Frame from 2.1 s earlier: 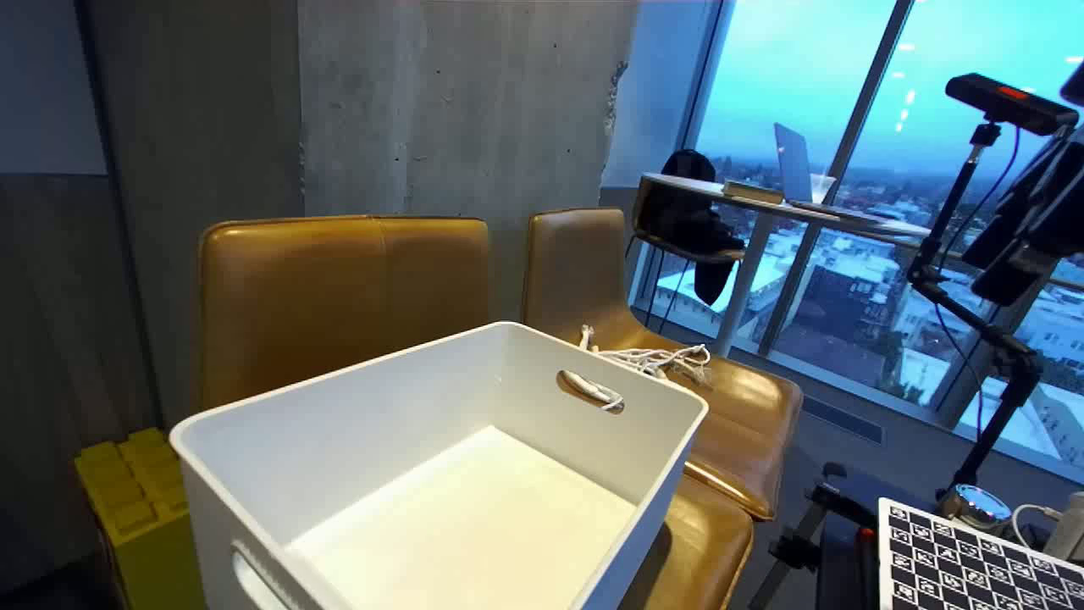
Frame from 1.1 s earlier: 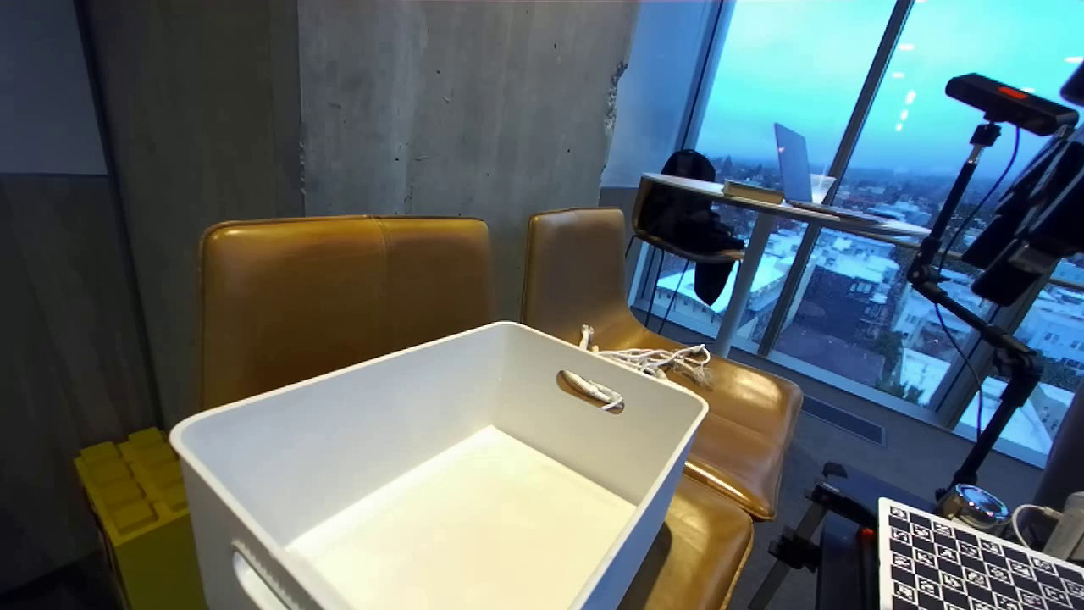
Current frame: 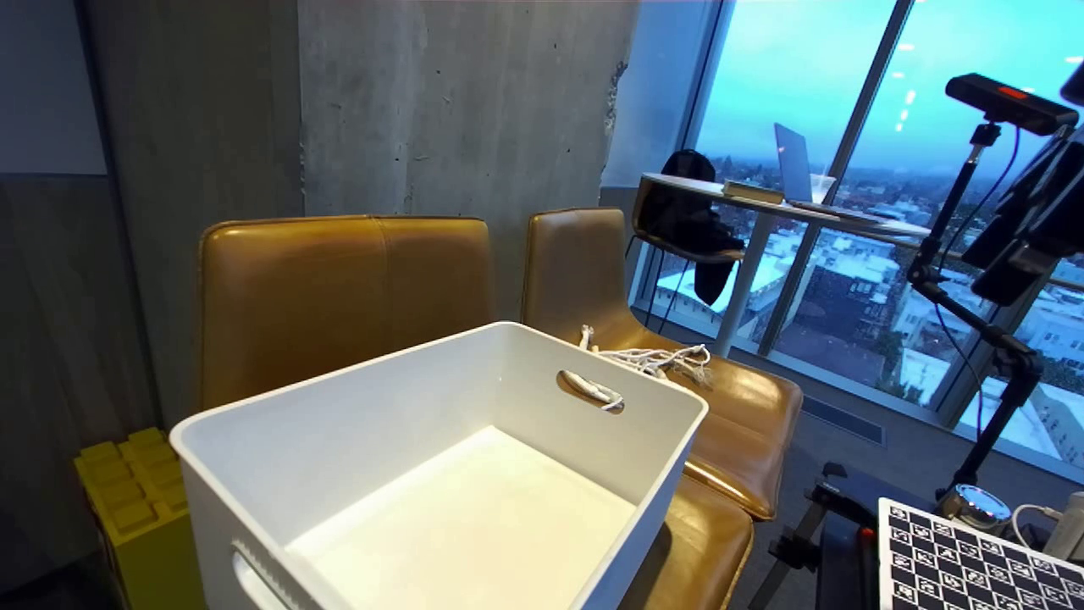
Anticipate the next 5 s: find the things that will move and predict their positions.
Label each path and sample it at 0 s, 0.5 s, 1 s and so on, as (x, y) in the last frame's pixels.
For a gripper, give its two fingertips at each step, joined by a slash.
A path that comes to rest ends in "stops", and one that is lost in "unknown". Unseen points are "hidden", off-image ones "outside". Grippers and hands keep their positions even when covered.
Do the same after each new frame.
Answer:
gripper: (975, 263)/(986, 295) (975, 263)/(986, 295) (975, 263)/(986, 295) (967, 259)/(974, 288) (849, 222)/(831, 232) (755, 243)/(724, 244) (713, 267)/(676, 264) (700, 318)/(659, 318) (686, 347)/(645, 350) (674, 354)/(635, 358) (670, 357)/(630, 362)

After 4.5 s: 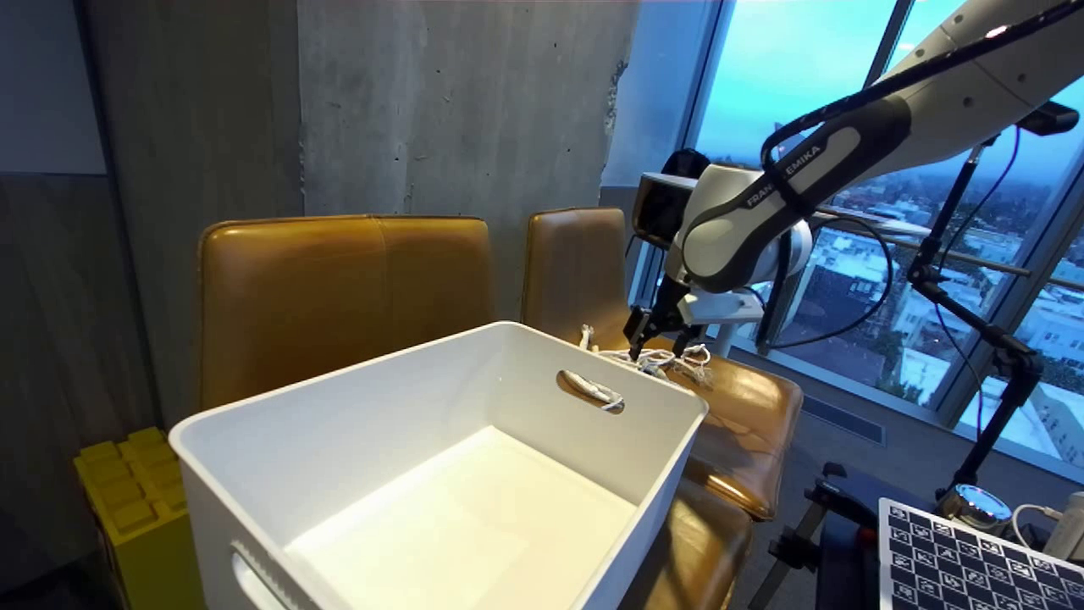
white cable: (652, 364) (652, 364) (652, 364) (649, 367) (634, 355) (627, 344) (637, 369) stops
gripper: (675, 353)/(635, 357) (670, 357)/(631, 362) (661, 369)/(633, 373) (642, 374)/(637, 375) (628, 334)/(626, 334) (639, 275)/(638, 275) (658, 295)/(651, 297) (672, 311)/(666, 314) (678, 332)/(657, 342) (664, 363)/(640, 377) (648, 377)/(631, 388)

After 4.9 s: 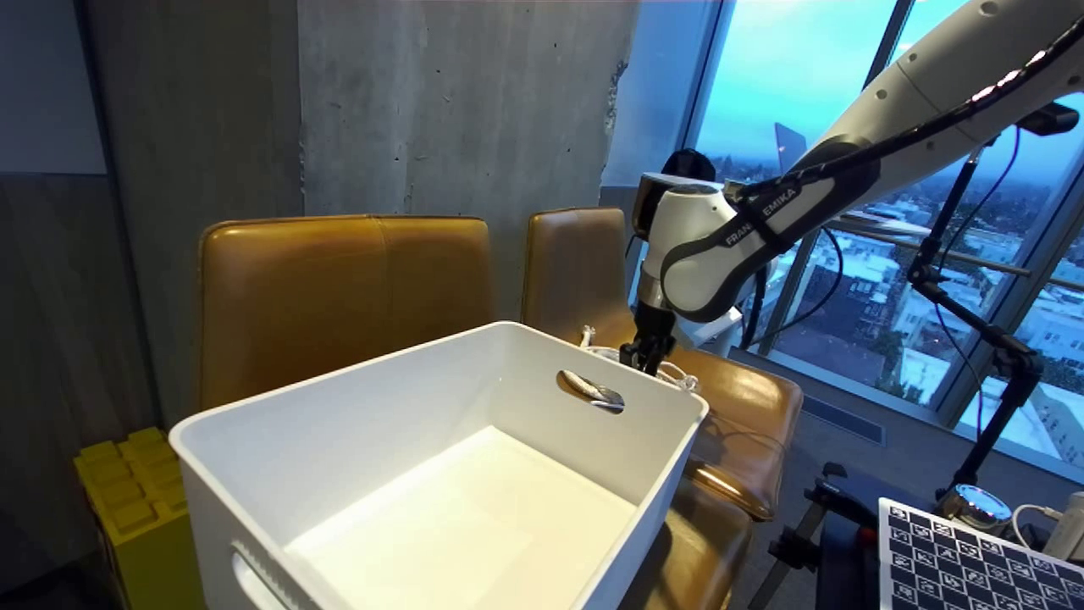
white cable: (640, 376) (636, 375) (632, 373) (619, 358) (587, 305) (519, 215) (504, 193) (510, 185) (548, 170) (594, 197) (598, 303)
gripper: (650, 374)/(632, 385) (639, 379)/(627, 387) (618, 376)/(617, 376) (598, 313)/(597, 314) (574, 185)/(572, 185) (528, 24)/(526, 23) outside outside outside outside (656, 22)/(653, 21)

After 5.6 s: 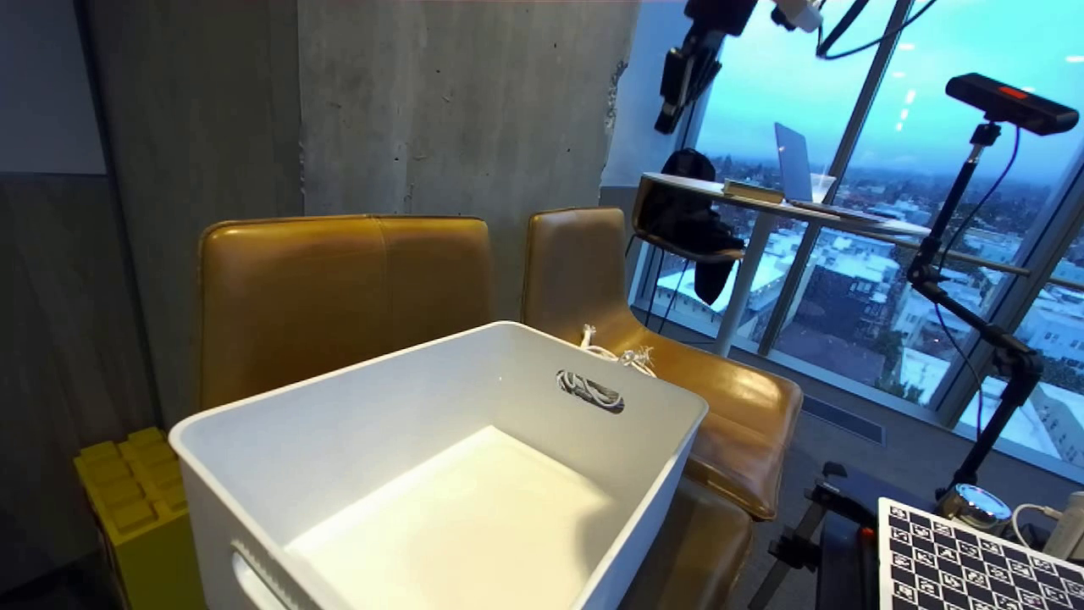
gripper: (667, 132)/(663, 133) (664, 260)/(650, 270) (647, 315)/(629, 334) (636, 335)/(618, 356) (635, 348)/(618, 370) (627, 354)/(618, 364) (624, 359)/(620, 365) (631, 356)/(620, 378) (637, 356)/(631, 384) (643, 353)/(646, 380) (632, 331)/(640, 359)

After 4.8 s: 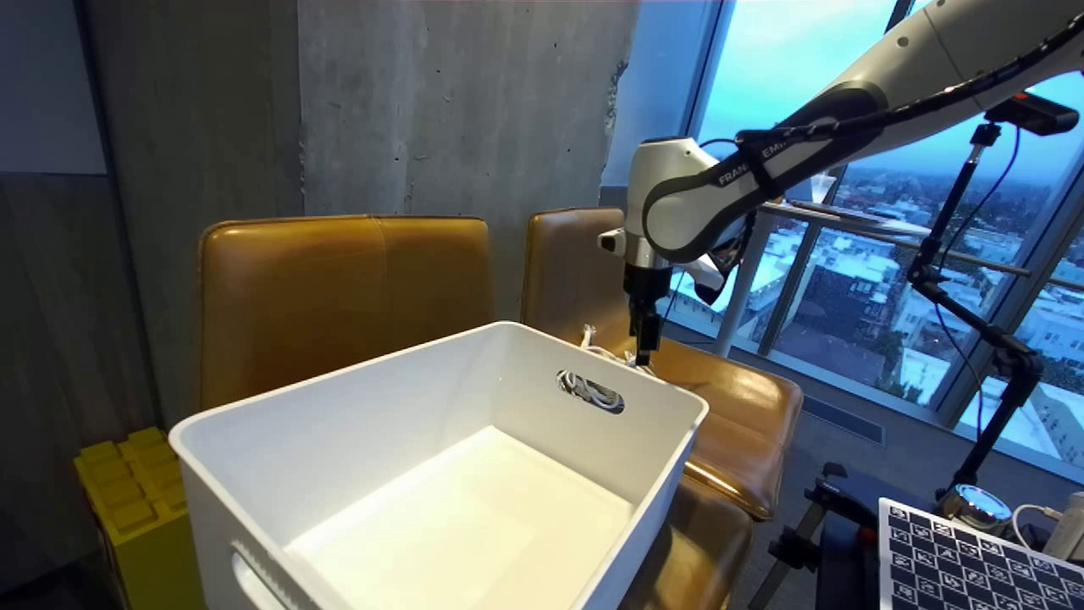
white cable: (601, 388) (601, 388) (601, 388) (601, 387) (601, 385) (600, 383) (586, 353) (572, 324) (554, 280) (522, 213) (525, 152)
gripper: (636, 335)/(643, 362) (628, 342)/(638, 370) (623, 369)/(630, 388) (617, 375)/(618, 377) (610, 352)/(613, 360) (614, 352)/(616, 357) (608, 336)/(608, 338) (582, 213)/(583, 214) (572, 116)/(572, 116) outside outside

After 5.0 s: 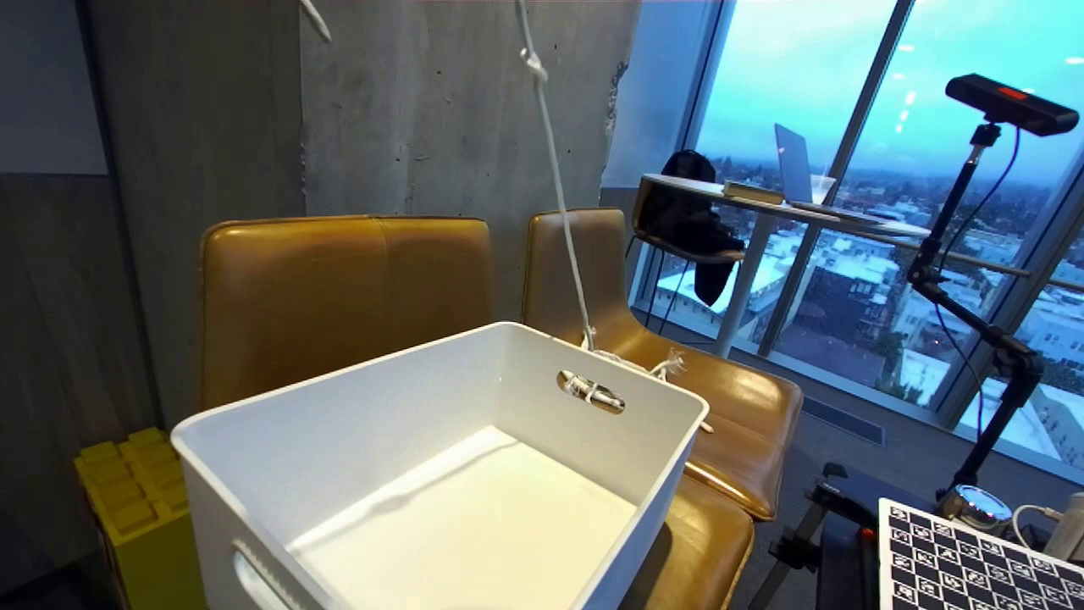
white cable: (525, 152) (528, 142) (449, 246) (507, 307) (534, 384) (525, 433) stops
gripper: outside outside outside (507, 74)/(507, 75) (544, 187)/(544, 191) (580, 195)/(578, 212) (633, 228)/(658, 249) (612, 255)/(642, 282) (583, 300)/(613, 330) (566, 326)/(598, 357) (557, 350)/(578, 371)

